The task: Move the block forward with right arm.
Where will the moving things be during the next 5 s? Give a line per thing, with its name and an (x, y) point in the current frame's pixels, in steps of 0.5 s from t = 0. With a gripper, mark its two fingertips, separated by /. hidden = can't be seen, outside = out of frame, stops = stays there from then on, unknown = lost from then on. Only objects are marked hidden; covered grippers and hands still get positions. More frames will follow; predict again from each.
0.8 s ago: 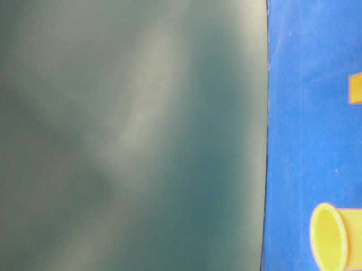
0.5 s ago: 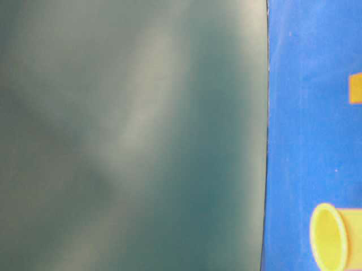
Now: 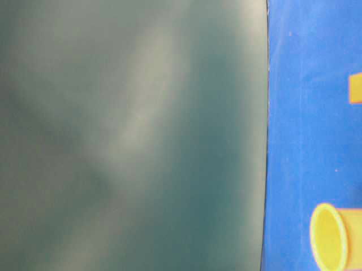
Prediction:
orange block: (357, 88) (357, 88) (357, 88) (357, 88) (357, 88) (357, 88) (357, 88) (358, 88) (359, 88) (295, 61) (234, 35)
black robot gripper: outside (142, 11)/(138, 15) (232, 38)/(229, 43) (307, 64)/(304, 70) (353, 79)/(353, 84) (361, 80)/(361, 86) (361, 78)/(361, 85) (361, 79)/(361, 86) (361, 88)/(361, 91) (305, 61)/(302, 64) (250, 32)/(244, 38)

